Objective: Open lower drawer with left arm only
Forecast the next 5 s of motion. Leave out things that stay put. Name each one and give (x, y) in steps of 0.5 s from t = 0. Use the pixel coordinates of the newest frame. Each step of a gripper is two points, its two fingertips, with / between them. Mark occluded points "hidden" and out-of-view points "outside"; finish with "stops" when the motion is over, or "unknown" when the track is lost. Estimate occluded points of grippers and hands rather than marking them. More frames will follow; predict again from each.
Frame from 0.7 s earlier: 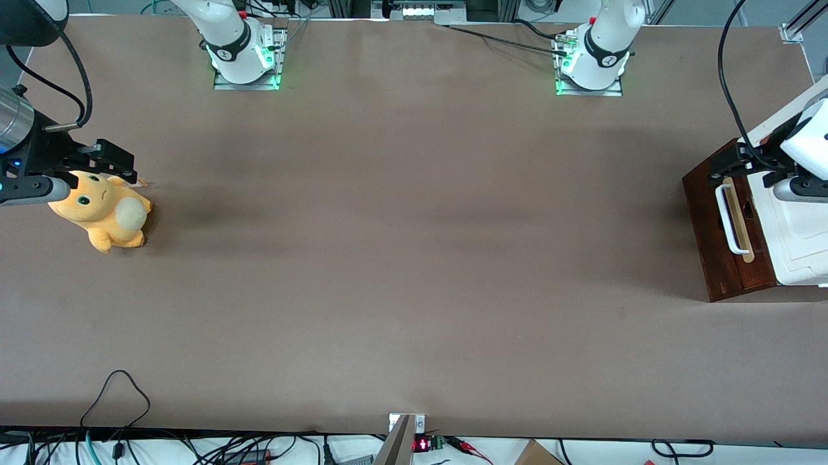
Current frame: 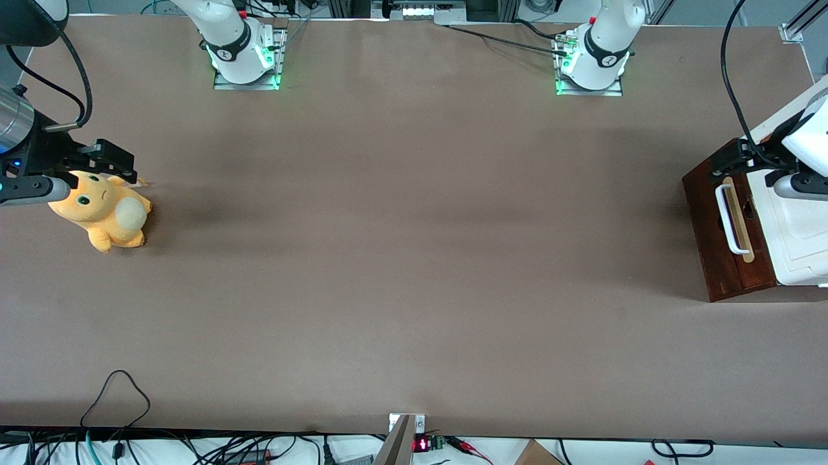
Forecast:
gripper: (711, 178)/(765, 182) (711, 177)/(764, 181) (713, 175)/(767, 180) (703, 169)/(768, 163) (689, 194)/(740, 180) (674, 209)/(707, 191) (676, 214)/(700, 199) (700, 220)/(722, 205) (719, 224)/(739, 211) (722, 224)/(738, 214) (727, 223)/(739, 215)

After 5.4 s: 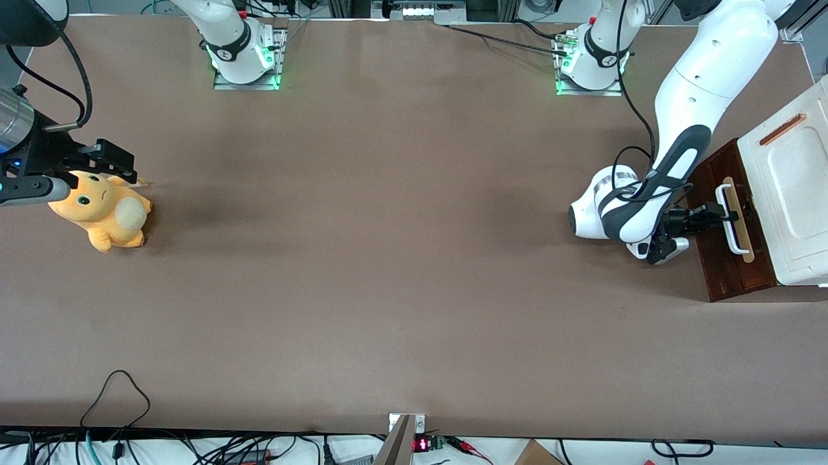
wooden drawer with white handle: (778, 217) (778, 217) (778, 217) (778, 217) (766, 218) (741, 219) (712, 221) stops
gripper: (728, 223)/(739, 216) (730, 222)/(741, 215) (736, 223)/(746, 217) (738, 222)/(743, 219) (736, 222)/(740, 219) (690, 228)/(695, 226) (667, 232)/(673, 229) (660, 239)/(681, 225) (645, 236)/(682, 221) (650, 214)/(702, 202) (693, 192)/(745, 188)

